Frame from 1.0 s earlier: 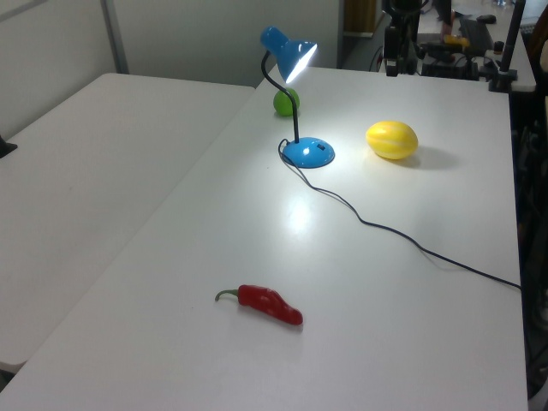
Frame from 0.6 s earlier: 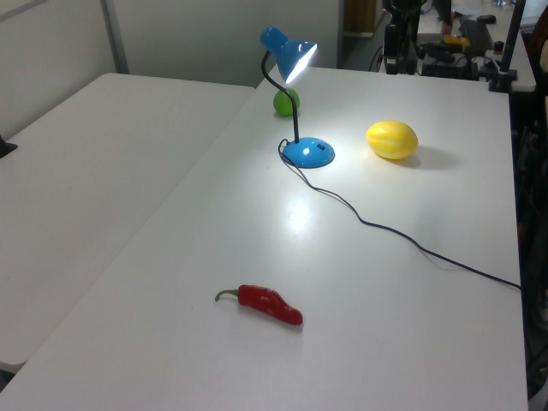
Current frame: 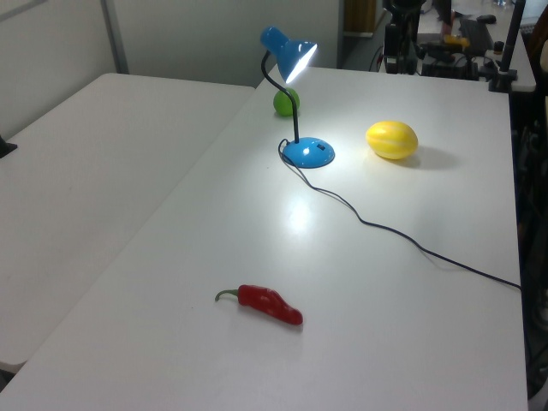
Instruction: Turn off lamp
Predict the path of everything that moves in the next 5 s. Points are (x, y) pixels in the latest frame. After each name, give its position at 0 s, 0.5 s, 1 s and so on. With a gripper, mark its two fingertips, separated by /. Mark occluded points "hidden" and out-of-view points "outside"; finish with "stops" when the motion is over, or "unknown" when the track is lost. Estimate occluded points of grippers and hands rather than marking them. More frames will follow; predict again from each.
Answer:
gripper: (403, 55)/(392, 72) (399, 66)/(395, 72) (397, 70)/(397, 71) (381, 86)/(381, 86) (361, 111)/(361, 111) (347, 128)/(347, 128) (335, 140)/(335, 140) (328, 142)/(328, 142) (327, 143)/(327, 143) (325, 145)/(325, 145) (324, 146)/(324, 146)

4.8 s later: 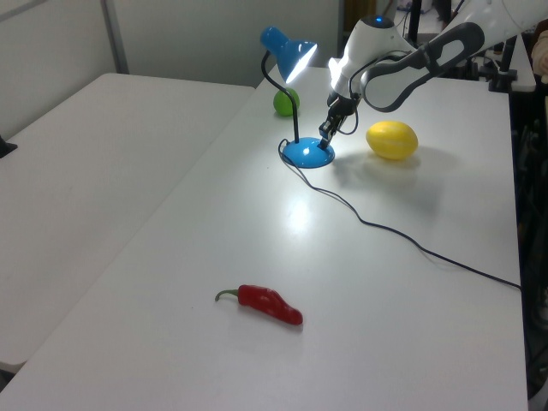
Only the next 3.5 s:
gripper: (324, 145)/(324, 145) (325, 147)/(324, 147) (326, 149)/(326, 149) (335, 154)/(334, 155) (346, 143)/(346, 143) (368, 119)/(367, 119) (382, 99)/(382, 99) (389, 89)/(386, 94)

